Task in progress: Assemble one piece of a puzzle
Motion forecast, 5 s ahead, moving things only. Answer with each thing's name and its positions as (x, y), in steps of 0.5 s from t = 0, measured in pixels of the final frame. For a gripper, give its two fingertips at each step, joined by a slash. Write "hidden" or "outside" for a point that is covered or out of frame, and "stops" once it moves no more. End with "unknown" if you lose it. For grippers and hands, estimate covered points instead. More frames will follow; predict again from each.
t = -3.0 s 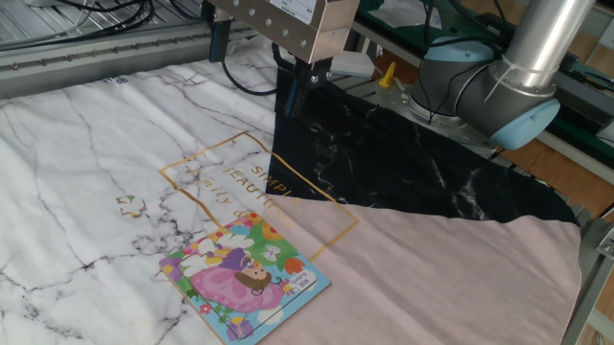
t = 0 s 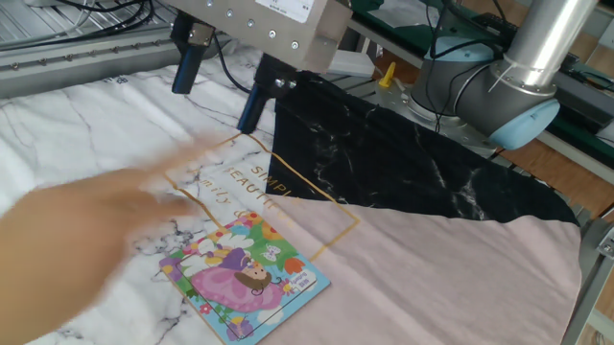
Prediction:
gripper: (211, 102)/(205, 98) (229, 103)/(222, 100) (243, 95)/(237, 92) (247, 94)/(241, 91) (254, 95)/(248, 92) (271, 91)/(266, 88) (263, 96)/(258, 93) (213, 119)/(208, 117) (189, 137)/(177, 132) (175, 153)/(159, 147) (163, 168)/(130, 156)

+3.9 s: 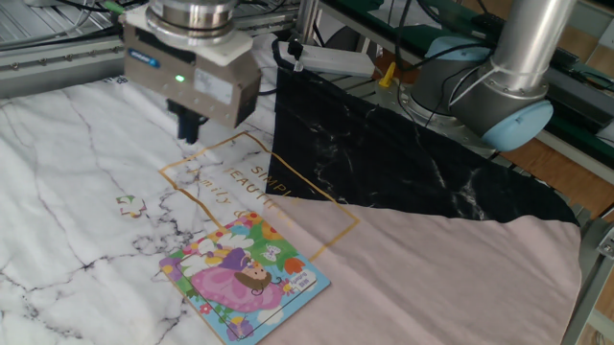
gripper: (193, 131)/(189, 129) (178, 151)/(162, 144) (167, 166)/(135, 154) (150, 178)/(116, 166) (141, 186)/(107, 174) (151, 188)/(116, 179) (153, 188)/(116, 182) (152, 192)/(114, 188) (157, 193)/(100, 190) (143, 193)/(105, 189) (149, 192)/(112, 189)

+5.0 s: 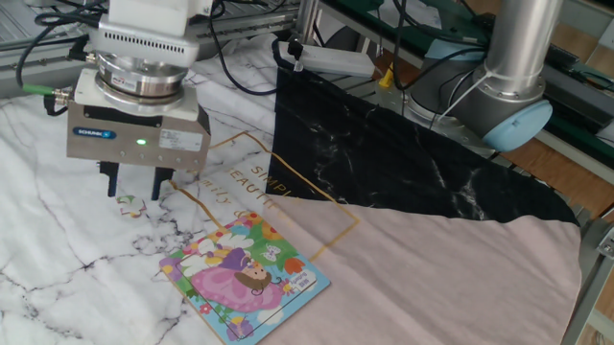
gripper: (150, 192)/(112, 189) (173, 186)/(135, 182) (188, 182)/(150, 179) (178, 176)/(140, 175) (157, 179)/(119, 177) (141, 186)/(103, 181) (136, 188)/(97, 183) (135, 188)/(97, 183) (140, 190)/(103, 184) (145, 195)/(110, 188) (145, 198)/(110, 191)

